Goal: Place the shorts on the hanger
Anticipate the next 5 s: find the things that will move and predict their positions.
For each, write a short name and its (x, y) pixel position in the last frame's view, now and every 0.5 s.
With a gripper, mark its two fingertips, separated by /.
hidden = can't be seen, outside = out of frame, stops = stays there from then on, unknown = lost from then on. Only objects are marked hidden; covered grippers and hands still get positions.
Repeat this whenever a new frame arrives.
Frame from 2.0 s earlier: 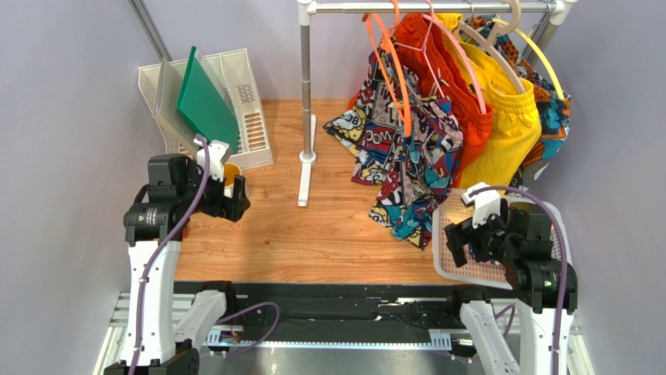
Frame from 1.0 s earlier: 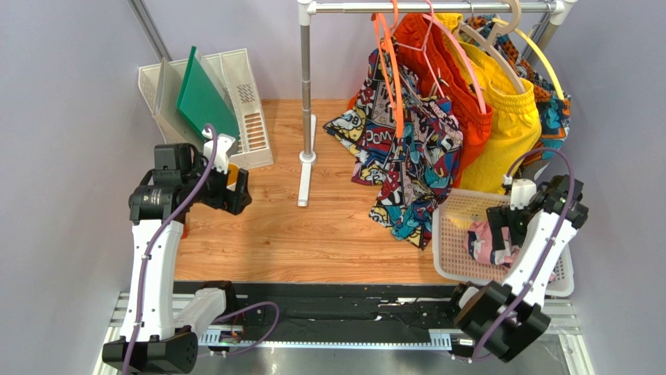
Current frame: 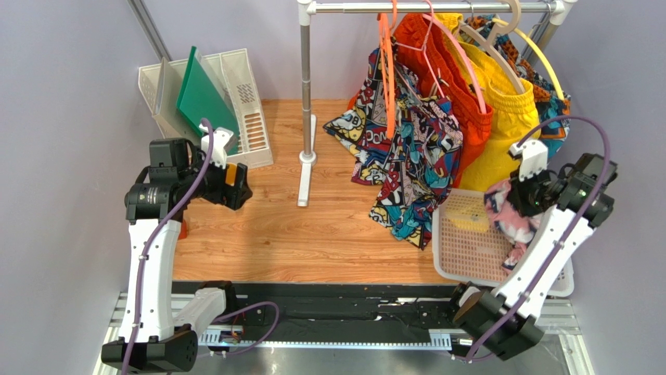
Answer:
pink shorts with navy and white pattern: (513, 219) (493, 196) (485, 174) (437, 175) (377, 188) (295, 239) (304, 247) (304, 247) (307, 246) (323, 242) (326, 242)
robot's left gripper: (224, 180)/(251, 192) (222, 169)/(250, 181) (241, 161)/(265, 183) (269, 155)/(285, 182) (264, 163)/(283, 190) (260, 179)/(279, 204) (255, 187)/(274, 206) (248, 189)/(268, 203) (246, 193)/(266, 206) (248, 194)/(267, 207) (252, 199)/(267, 216)
robot's right gripper: (510, 199)/(510, 199) (514, 121)/(514, 121) (504, 73)/(504, 73) (403, 78)/(403, 78) (331, 105)/(331, 105) (357, 193)/(360, 188) (376, 246)/(385, 216) (320, 294)/(305, 262) (297, 275)/(297, 275) (367, 204)/(367, 204) (376, 264)/(374, 231)

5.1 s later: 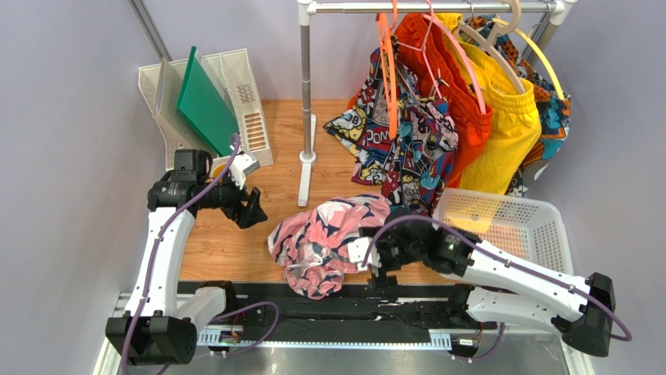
pink shorts with navy and white pattern: (327, 242) (327, 242) (333, 236) (344, 228) (344, 225) (343, 219) (323, 174) (326, 223) (331, 236) stops
robot's left gripper: (252, 199)/(267, 217) (251, 204)/(266, 224) (267, 211)/(276, 237) (313, 232)/(316, 258) (341, 243)/(338, 267) (307, 222)/(307, 222) (255, 135)/(255, 135) (284, 226)/(284, 226) (292, 240)/(287, 261) (285, 167)/(292, 200) (286, 162)/(297, 193)
robot's right gripper: (369, 279)/(363, 245) (353, 252)/(353, 252) (367, 168)/(367, 167) (369, 174)/(369, 174) (368, 174)/(368, 174) (378, 160)/(378, 160) (398, 110)/(398, 109) (373, 214)/(373, 214) (371, 247)/(378, 220) (389, 169)/(414, 142) (383, 87)/(411, 81)

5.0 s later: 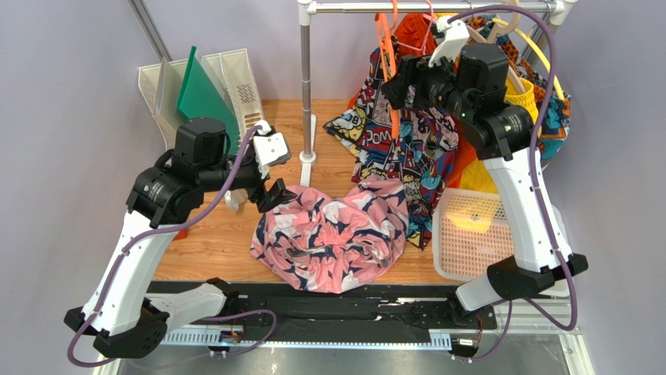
orange plastic hanger: (389, 70) (388, 70) (387, 66) (386, 85) (377, 157) (356, 216) (339, 235) (337, 229) (345, 224) (342, 236) (335, 253)
robot's left gripper: (287, 162)/(297, 194) (287, 162)/(298, 193) (288, 163)/(299, 194) (287, 163)/(299, 196) (273, 168)/(290, 194) (275, 181)/(286, 217) (297, 232)/(297, 232) (298, 234)/(298, 235) (299, 232)/(299, 233) (296, 229)/(297, 242) (293, 239)/(293, 251)
robot's right gripper: (384, 86)/(413, 81) (376, 89)/(386, 88) (378, 87)/(378, 87) (377, 109)/(377, 109) (386, 191)/(386, 191) (389, 254)/(389, 253) (387, 266)/(386, 261) (362, 238)/(363, 209) (334, 220)/(334, 211) (341, 216)/(341, 216) (362, 235)/(362, 228)

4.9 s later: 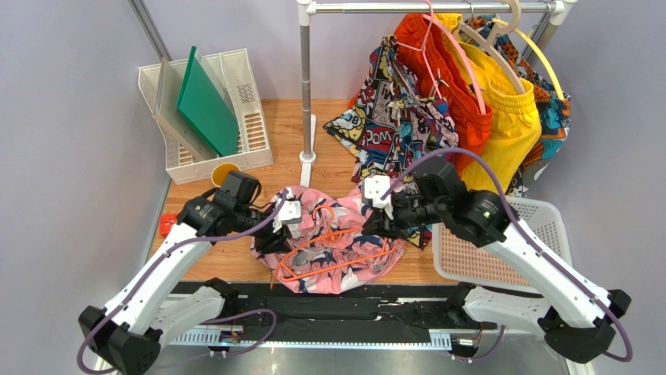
orange plastic hanger: (335, 253) (335, 253) (338, 248) (343, 238) (342, 242) (347, 244) (367, 243) (387, 241) (391, 242) (379, 236) (371, 237)
robot's left gripper: (292, 238)/(293, 250) (301, 246)/(301, 252) (304, 249)/(304, 249) (304, 224)/(304, 224) (305, 223)/(305, 223) (310, 222)/(310, 222) (286, 212)/(289, 230) (291, 261)/(285, 277) (298, 259)/(292, 269) (292, 259)/(292, 259) (292, 253)/(292, 253)
robot's right gripper: (363, 232)/(363, 228) (368, 234)/(373, 218) (368, 235)/(376, 216) (356, 220)/(364, 205) (344, 208)/(349, 199) (332, 198)/(332, 198) (357, 210)/(357, 210) (376, 223)/(376, 222) (369, 226)/(369, 225) (363, 221)/(363, 221) (358, 218)/(358, 218)

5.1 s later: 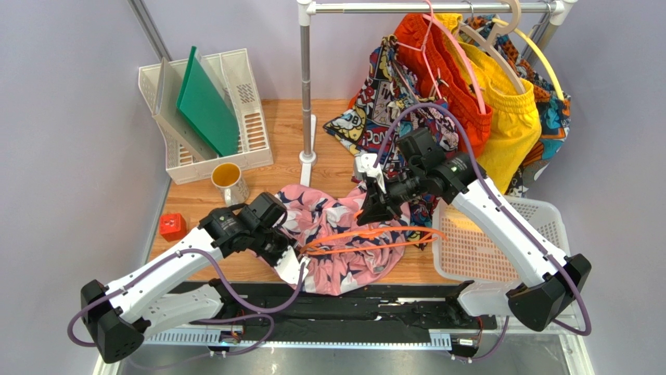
orange plastic hanger: (369, 237) (364, 237) (371, 234) (366, 229) (359, 229) (353, 232) (348, 234) (343, 237) (341, 234) (337, 222) (337, 220)
robot's left gripper: (292, 252)/(292, 252) (294, 248)/(294, 248) (289, 251)/(289, 251) (291, 250)/(291, 250) (301, 240)/(301, 240) (317, 234)/(314, 242) (297, 227)/(294, 250) (298, 240)/(298, 249) (305, 241)/(305, 241) (302, 235)/(302, 235) (301, 234)/(301, 234)
robot's right gripper: (358, 221)/(358, 221) (346, 219)/(346, 219) (361, 225)/(361, 224) (355, 218)/(355, 218) (343, 218)/(343, 218) (333, 212)/(333, 212) (334, 217)/(334, 216) (333, 219)/(333, 219) (328, 220)/(328, 213) (374, 254)/(373, 231) (364, 273)/(357, 259)

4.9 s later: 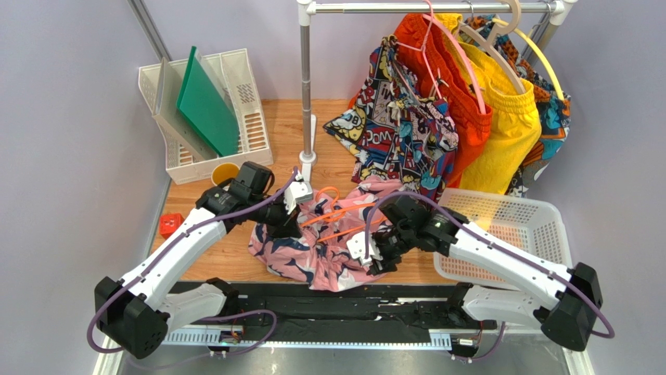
orange plastic hanger: (337, 220) (337, 220) (335, 219) (329, 217) (323, 230) (322, 236) (323, 236) (326, 232) (324, 223) (323, 214) (323, 213)
robot's left gripper: (301, 234)/(301, 234) (301, 235)/(301, 235) (301, 235)/(301, 235) (293, 230)/(293, 230) (279, 241)/(279, 241) (277, 243)/(277, 243) (274, 244)/(274, 244) (282, 244)/(282, 244) (284, 234)/(284, 234) (287, 220)/(287, 220) (286, 222)/(286, 222)
robot's right gripper: (368, 273)/(361, 258) (364, 269)/(356, 257) (374, 273)/(366, 260) (370, 263)/(367, 259) (387, 250)/(387, 250) (393, 242)/(393, 242) (399, 245)/(399, 245) (393, 237)/(390, 231) (391, 236)/(384, 205) (342, 217)/(340, 200) (333, 212)/(333, 211)

